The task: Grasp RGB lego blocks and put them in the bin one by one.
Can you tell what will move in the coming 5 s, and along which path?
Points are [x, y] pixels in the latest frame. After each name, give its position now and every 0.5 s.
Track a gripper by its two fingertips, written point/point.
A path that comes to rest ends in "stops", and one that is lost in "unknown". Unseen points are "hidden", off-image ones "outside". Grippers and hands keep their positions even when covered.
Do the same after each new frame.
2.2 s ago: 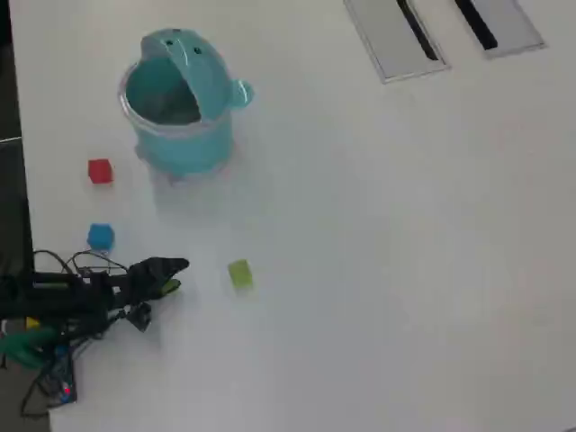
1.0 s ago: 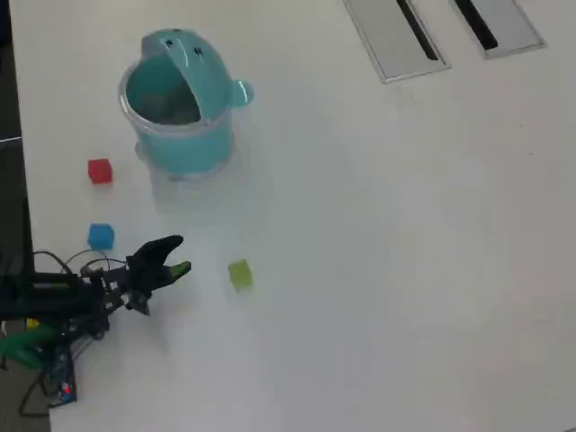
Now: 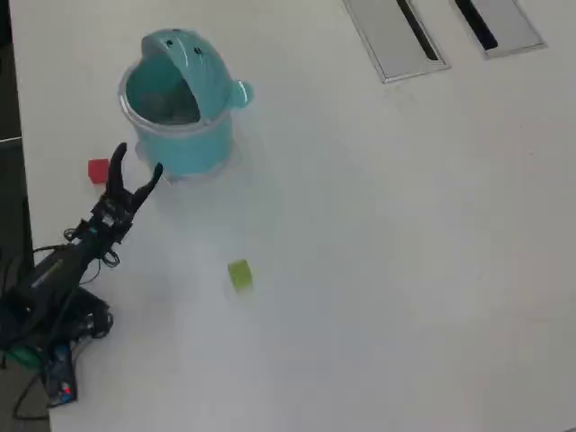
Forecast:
gripper: [131, 141]/[153, 156] [64, 169]/[87, 173] [58, 170]/[80, 169] [65, 170]/[86, 168] [68, 167]/[88, 164] [82, 162]/[99, 159] [86, 171]/[103, 168] [96, 179]/[111, 176] [96, 173]/[109, 172] [97, 162]/[106, 161] [94, 159]/[107, 158]

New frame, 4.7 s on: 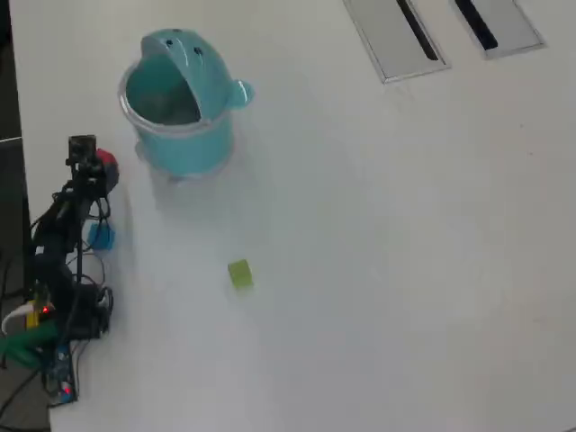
red lego block: [104, 161] [105, 165] [105, 166] [105, 169] [105, 173] [104, 176] [105, 178] [101, 187] [94, 177] [88, 158] [71, 108]
gripper: [99, 165]/[108, 164] [86, 150]/[99, 149] [89, 147]/[102, 146] [92, 153]/[105, 151] [95, 157]/[107, 156] [95, 169]/[108, 168] [95, 177]/[110, 176] [89, 190]/[106, 187] [95, 183]/[108, 181] [84, 156]/[98, 154] [57, 95]/[73, 94]

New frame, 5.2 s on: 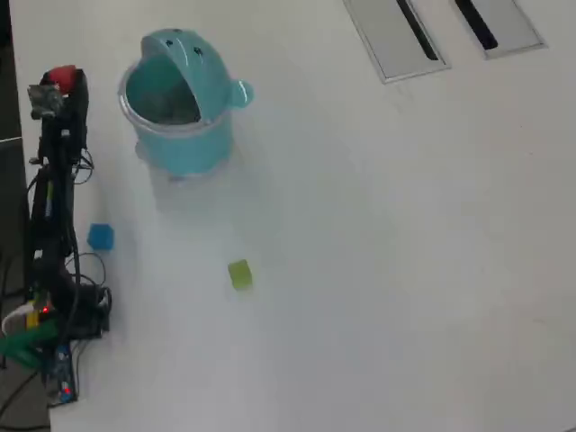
red lego block: [62, 79] [109, 62] [138, 73] [167, 121] [176, 118] stops
gripper: [54, 66]/[71, 66] [102, 46]/[118, 48] [135, 58]/[150, 61] [133, 66]/[151, 69] [124, 76]/[147, 82] [130, 106]/[152, 115] [166, 164]/[183, 176] [187, 213]/[198, 230] [200, 228]/[208, 246] [213, 243]/[219, 262] [232, 258]/[237, 276]

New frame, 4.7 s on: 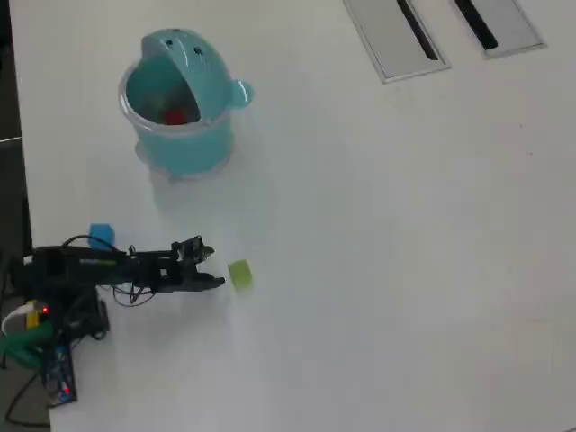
green lego block: [239, 274] [239, 274] [243, 275] [243, 271] [239, 249] [169, 180] [114, 120] [128, 104] [151, 97] [184, 112] [191, 115]
gripper: [218, 254]/[224, 272] [240, 259]/[245, 278] [249, 264]/[253, 283] [253, 259]/[255, 273] [250, 235]/[253, 249] [203, 162]/[213, 174] [109, 100]/[124, 104] [130, 88]/[144, 90] [153, 81]/[166, 83] [154, 93]/[170, 95] [127, 136]/[144, 138]

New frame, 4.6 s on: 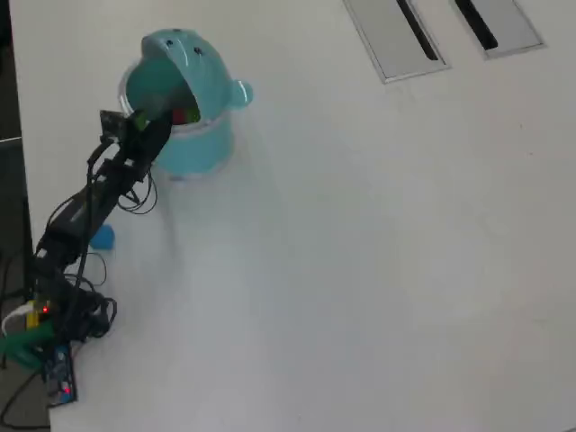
blue lego block: [101, 237] [101, 237] [101, 237] [101, 237] [101, 237] [101, 237] [101, 237] [102, 236] [102, 223] [89, 170] [84, 112]
gripper: [149, 105]/[165, 106] [125, 145]/[141, 148] [115, 166]/[132, 167] [98, 194]/[115, 193] [92, 220]/[112, 218] [90, 227]/[110, 225] [89, 232]/[109, 229] [91, 236]/[111, 233] [99, 232]/[112, 231] [87, 193]/[101, 192] [70, 106]/[86, 107]

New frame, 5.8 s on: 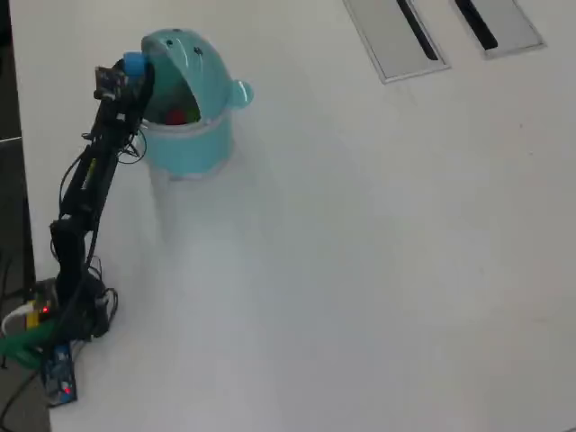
gripper: [128, 55]/[142, 57] [152, 68]/[170, 72] [144, 80]/[162, 84] [137, 93]/[155, 99] [127, 108]/[146, 117] [139, 132]/[161, 148] [162, 161]/[182, 181] [167, 187]/[185, 206] [172, 212]/[187, 230] [173, 229]/[185, 246] [178, 243]/[188, 257]

